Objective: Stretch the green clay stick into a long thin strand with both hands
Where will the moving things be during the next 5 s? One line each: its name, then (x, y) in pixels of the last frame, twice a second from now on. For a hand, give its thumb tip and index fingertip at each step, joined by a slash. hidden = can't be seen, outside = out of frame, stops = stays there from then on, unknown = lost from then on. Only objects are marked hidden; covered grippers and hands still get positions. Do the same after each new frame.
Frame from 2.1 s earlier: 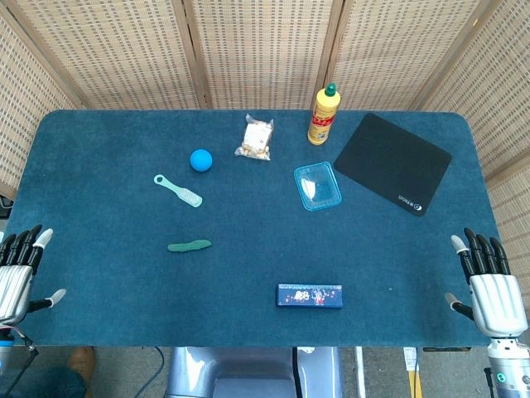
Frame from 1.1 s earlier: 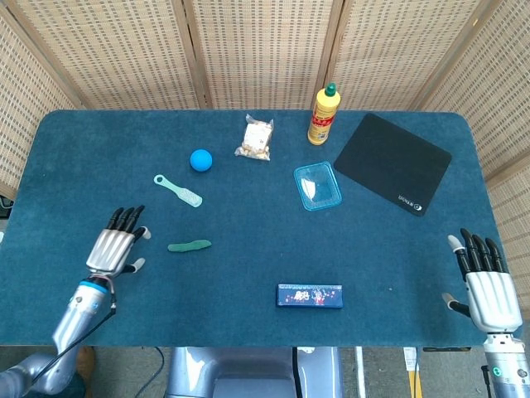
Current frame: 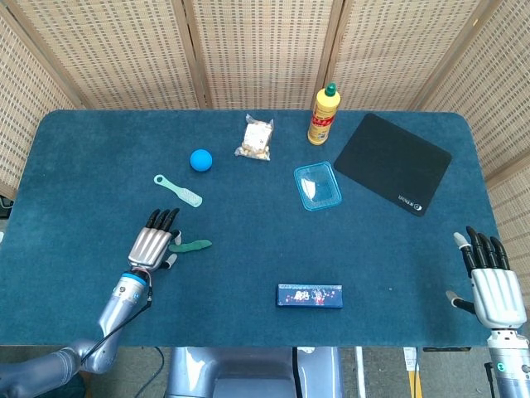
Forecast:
green clay stick: (190, 245) (190, 245) (191, 244) (196, 240) (217, 238) (261, 241) (296, 247) (310, 253) stops
left robot hand: (176, 255)/(178, 243) (177, 251)/(179, 243) (178, 250)/(179, 242) (183, 246)/(183, 239) (203, 248)/(203, 240) (247, 250)/(246, 242) (282, 256)/(282, 248) (294, 261)/(294, 254) (297, 264)/(296, 257) stops
right robot hand: (447, 292)/(455, 234) (447, 292)/(455, 234) (447, 293)/(455, 235) (442, 293)/(449, 234) (421, 287)/(422, 233) (377, 273)/(368, 232) (339, 264)/(325, 234) (327, 261)/(313, 239) (323, 259)/(314, 241) (321, 258)/(313, 243) (321, 254)/(315, 243)

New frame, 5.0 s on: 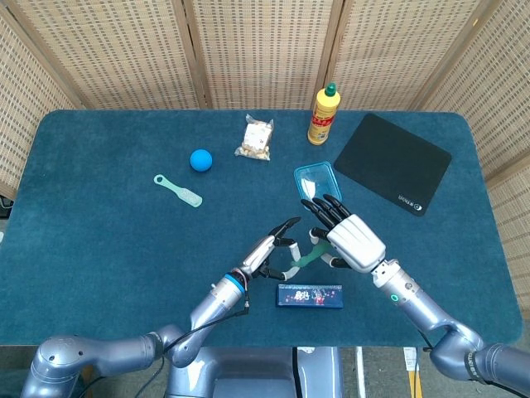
green clay stick: (311, 255) (311, 254) (310, 251) (306, 243) (299, 233) (291, 223) (278, 211) (283, 205) (299, 205) (79, 178) (97, 187)
left robot hand: (298, 267)/(297, 260) (299, 266)/(298, 260) (296, 261)/(295, 255) (281, 249)/(280, 243) (255, 232)/(254, 227) (215, 216)/(214, 211) (163, 198)/(162, 193) (119, 186)/(117, 181) (81, 178)/(78, 173) (67, 178)/(65, 174) (85, 184)/(83, 180)
right robot hand: (321, 254)/(315, 243) (321, 251)/(316, 245) (321, 249)/(318, 243) (327, 244)/(324, 239) (337, 238)/(333, 233) (352, 232)/(348, 227) (377, 225)/(373, 220) (430, 229)/(427, 223) (498, 238)/(497, 231) outside outside

